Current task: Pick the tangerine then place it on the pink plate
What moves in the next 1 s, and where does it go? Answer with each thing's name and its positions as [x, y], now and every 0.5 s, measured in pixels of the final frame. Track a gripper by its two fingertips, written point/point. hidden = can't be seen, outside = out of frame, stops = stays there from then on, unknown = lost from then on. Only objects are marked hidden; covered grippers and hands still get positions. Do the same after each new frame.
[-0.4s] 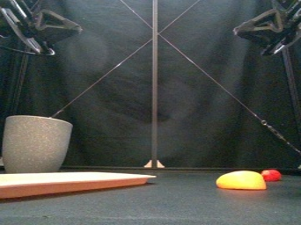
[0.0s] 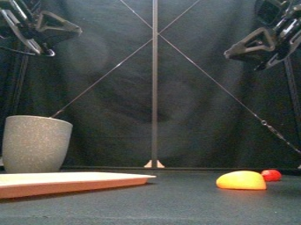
right gripper: [225, 54]/[226, 56] [212, 116]/[208, 113] [262, 175]/[241, 173]

